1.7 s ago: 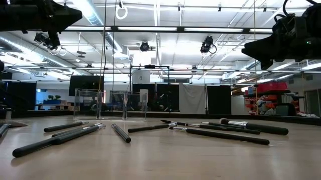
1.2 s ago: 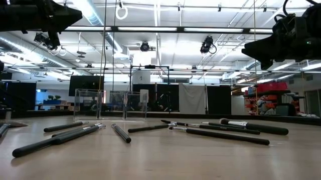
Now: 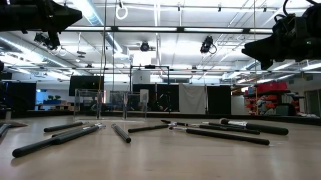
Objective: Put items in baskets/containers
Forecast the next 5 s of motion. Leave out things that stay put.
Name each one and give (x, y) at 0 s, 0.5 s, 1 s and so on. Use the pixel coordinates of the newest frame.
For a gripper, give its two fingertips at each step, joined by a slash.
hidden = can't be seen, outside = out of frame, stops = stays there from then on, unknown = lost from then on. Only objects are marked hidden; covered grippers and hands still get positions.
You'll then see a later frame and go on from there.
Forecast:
robot's left gripper: (82, 16)/(82, 13) (82, 16)/(82, 13) (82, 16)/(82, 13) (82, 16)/(82, 13) (81, 14)/(81, 11) (81, 12)/(80, 9) (87, 17)/(86, 14) (94, 29)/(93, 23) (95, 29)/(94, 23) stops
robot's right gripper: (245, 46)/(242, 50) (245, 46)/(242, 50) (245, 46)/(242, 50) (245, 46)/(242, 50) (245, 46)/(242, 50) (247, 30)/(243, 36) (249, 13)/(244, 20) (231, 57)/(228, 65) (224, 95)/(224, 101) (223, 111)/(226, 113) (227, 123)/(231, 125)

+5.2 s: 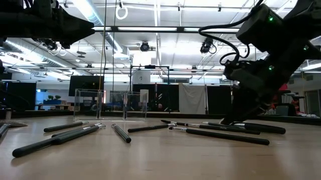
thick makeup brush with round head: (253, 127) (241, 115) (194, 83) (149, 53) (134, 82) (131, 92) (131, 98) stops
thin makeup brush with small tip: (224, 125) (215, 125) (199, 125) (195, 125) (201, 125) (208, 125) (216, 125) (224, 124) (232, 124) (242, 124) (251, 124)
robot's left gripper: (95, 31)/(94, 25) (95, 31)/(94, 25) (95, 30)/(94, 24) (94, 27)/(93, 21) (95, 28)/(94, 22) (95, 29)/(94, 23) (95, 29)/(94, 23) (95, 28)/(94, 22) (95, 25)/(87, 15) (112, 35)/(105, 29) (117, 30)/(111, 25)
robot's right gripper: (226, 128)/(230, 129) (222, 126)/(222, 126) (177, 42)/(178, 42) (134, 33)/(135, 34) (123, 64)/(124, 64) (120, 76)/(122, 77) (118, 58)/(124, 58) (166, 59)/(170, 58) (208, 86)/(212, 84) (223, 103)/(229, 102) (233, 125)/(240, 125)

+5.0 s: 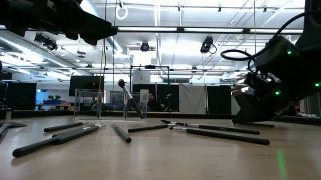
thin makeup brush with small tip: (252, 124) (253, 124) (224, 97) (170, 69) (164, 60) (164, 61) (165, 63) (165, 64) (161, 68) (124, 74) (96, 58)
robot's left gripper: (117, 31)/(111, 25) (117, 31)/(111, 25) (111, 44)/(103, 38) (122, 57)/(116, 57) (127, 49)/(123, 51) (143, 54)/(139, 57) (143, 59)/(141, 62) (142, 61)/(142, 61) (138, 66)/(137, 66) (104, 58)/(103, 59) (66, 42)/(65, 41)
robot's right gripper: (234, 126)/(240, 126) (237, 127)/(237, 127) (201, 100)/(201, 100) (147, 64)/(147, 65) (142, 55)/(142, 55) (142, 56)/(142, 57) (143, 58)/(143, 59) (143, 59)/(143, 60) (143, 61)/(147, 66) (157, 56)/(164, 58) (158, 59)/(165, 60)

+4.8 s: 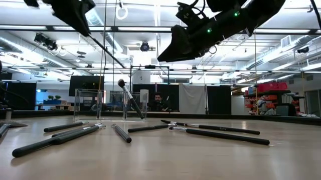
thin makeup brush with small tip: (105, 51) (86, 67) (72, 78) (82, 72) (88, 93) (85, 94) stops
makeup brush with pointed black bristles: (185, 124) (185, 124) (185, 124) (185, 124) (185, 124) (185, 124) (183, 125) (179, 125) (179, 124) (182, 122) (176, 118)
black makeup brush with white logo: (222, 129) (222, 129) (222, 129) (222, 129) (222, 129) (222, 129) (220, 129) (213, 130) (209, 132) stops
robot's left gripper: (88, 35)/(88, 35) (53, 56)/(52, 56) (64, 52)/(63, 52) (75, 55)/(74, 55) (83, 76)/(82, 76) (83, 75)/(77, 75) (106, 50)/(103, 50) (107, 51)/(104, 50) (107, 51)/(104, 50) (112, 52)/(108, 49) (139, 89)/(134, 91)
robot's right gripper: (158, 59)/(166, 60) (158, 58)/(165, 60) (155, 56)/(161, 60) (154, 56)/(160, 59) (155, 58)/(162, 62) (171, 82)/(178, 86) (180, 118)/(189, 118) (163, 112)/(174, 112) (167, 128)/(176, 127) (171, 136)/(172, 136) (165, 124)/(165, 124)

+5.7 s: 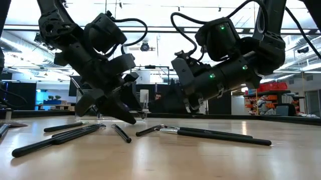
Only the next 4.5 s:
makeup brush with pointed black bristles: (168, 111) (168, 111) (166, 112) (153, 88) (134, 46) (127, 76) (127, 88) (128, 92) (126, 98) (126, 98)
short black makeup brush: (150, 130) (150, 130) (150, 130) (154, 130) (160, 130) stops
robot's left gripper: (144, 113)/(135, 122) (145, 110)/(142, 115) (144, 112)/(143, 113) (111, 109)/(109, 110) (117, 41)/(115, 41) (106, 66)/(104, 66) (114, 74)/(112, 75) (125, 75)/(120, 77) (113, 55)/(106, 59) (98, 34)/(96, 32)
robot's right gripper: (149, 108)/(150, 109) (149, 108)/(149, 108) (148, 106)/(150, 109) (146, 104)/(152, 110) (147, 108)/(153, 113) (147, 109)/(154, 113) (148, 109)/(153, 113) (148, 109)/(154, 113) (148, 110)/(153, 113) (149, 87)/(153, 90)

